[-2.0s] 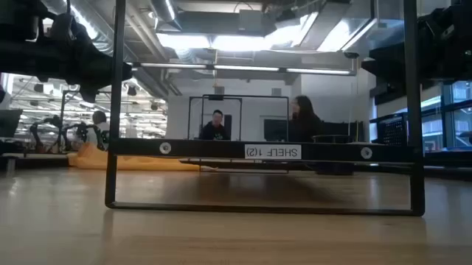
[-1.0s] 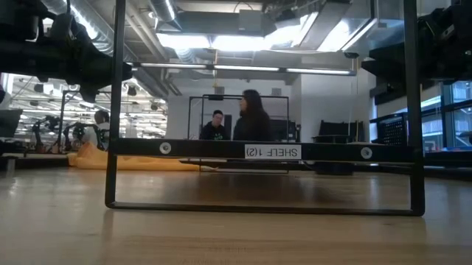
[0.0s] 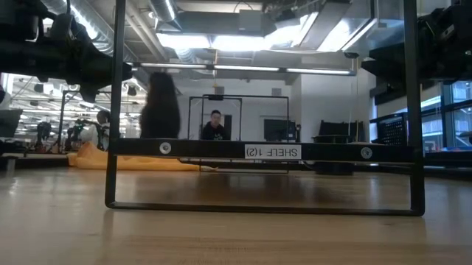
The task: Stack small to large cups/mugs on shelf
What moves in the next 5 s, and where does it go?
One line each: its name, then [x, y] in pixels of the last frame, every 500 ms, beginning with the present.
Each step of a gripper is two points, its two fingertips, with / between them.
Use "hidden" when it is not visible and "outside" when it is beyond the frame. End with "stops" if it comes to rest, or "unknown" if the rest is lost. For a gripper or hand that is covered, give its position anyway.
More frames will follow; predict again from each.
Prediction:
robot's right gripper: [369, 55]/[361, 65] [369, 56]/[361, 65] [374, 13]/[367, 25] outside outside outside outside outside outside outside outside

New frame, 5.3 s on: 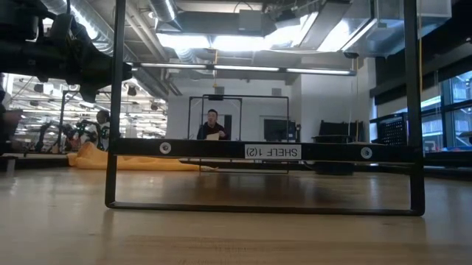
green and brown ceramic mug: hidden hidden hidden hidden hidden hidden [427, 80] [329, 79] [269, 92] [255, 112] [249, 116]
robot's right gripper: outside outside outside outside outside outside [453, 60]/[454, 62] [338, 73]/[339, 75] [279, 79]/[280, 80] [267, 108]/[268, 109] [262, 110]/[266, 112]

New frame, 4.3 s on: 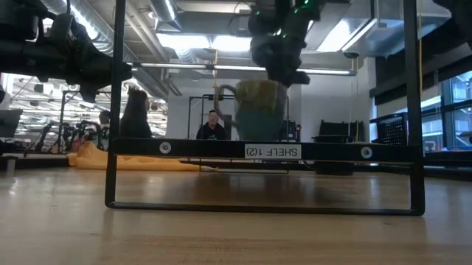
green and brown ceramic mug: [257, 110] [251, 114] [246, 118] stops
dark navy enamel mug: [332, 155] [332, 155] [332, 155] [332, 155] [332, 155] [332, 155] [332, 155] [332, 155] [332, 155] [336, 144] [347, 115]
robot's right gripper: [271, 101]/[272, 102] [263, 110]/[265, 112] [262, 104]/[268, 108] [294, 83]/[300, 86] [323, 106]/[327, 109] [336, 123]/[339, 125] [336, 126]/[341, 128] [338, 137]/[343, 139] [338, 145]/[343, 147] [345, 145]/[346, 145] [351, 128]/[352, 128]

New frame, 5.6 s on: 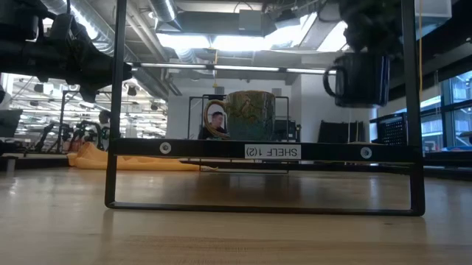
dark navy enamel mug: [359, 80] [297, 60] [257, 72] [252, 90] [243, 97] [242, 100] [246, 101] [249, 104] [246, 112] stops
robot's left gripper: [133, 75]/[132, 69] [133, 75]/[132, 69] [133, 75]/[132, 69] [133, 75]/[132, 69] [133, 75]/[132, 69] [133, 75]/[132, 69] [133, 75]/[132, 69] [133, 75]/[132, 69] [133, 75]/[132, 70] [133, 75]/[132, 69] [132, 44]/[130, 35]
robot's right gripper: [373, 72]/[374, 73] [316, 55]/[318, 57] [289, 63]/[292, 65] [281, 83]/[284, 85] [262, 89]/[266, 91] [272, 94]/[276, 97] [279, 95]/[283, 98] [278, 93]/[283, 97] [270, 78]/[281, 88] [279, 33]/[287, 43] [282, 29]/[289, 39]

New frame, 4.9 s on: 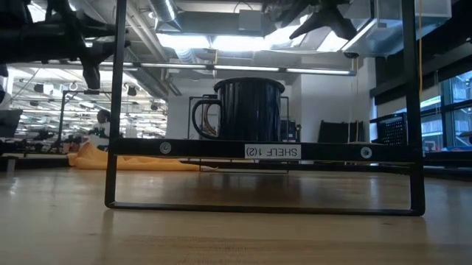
robot's left gripper: [131, 42]/[129, 33] [120, 20]/[117, 11] outside [48, 8]/outside outside outside outside outside outside outside outside
robot's right gripper: [282, 29]/[289, 39] [273, 19]/[280, 29] [273, 18]/[279, 28] [274, 20]/[281, 30] [276, 23]/[282, 32] [280, 28]/[287, 37] [282, 30]/[288, 39] [287, 36]/[294, 44] [287, 47]/[293, 54] [287, 54]/[293, 59] [285, 53]/[291, 58]

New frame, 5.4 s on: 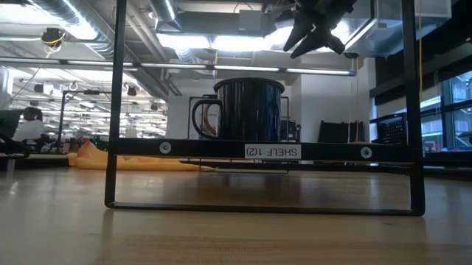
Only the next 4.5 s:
light blue mug: hidden [13, 110] [87, 52] [146, 15] [182, 4] [224, 18] [236, 37] [247, 52] [256, 51] [260, 59]
robot's left gripper: outside [25, 114]/[25, 114] [113, 65]/[113, 65] outside [201, 4]/[201, 4] [234, 26]/[234, 26] [250, 43]/[250, 43] [258, 59]/[258, 59] [264, 60]/[264, 60] [274, 65]/[273, 65]
robot's right gripper: [284, 52]/[291, 58] [283, 47]/[289, 55] [303, 61]/[311, 67] [305, 63]/[314, 70] [297, 74]/[306, 79] [325, 44]/[333, 50] [324, 39]/[333, 46] stops

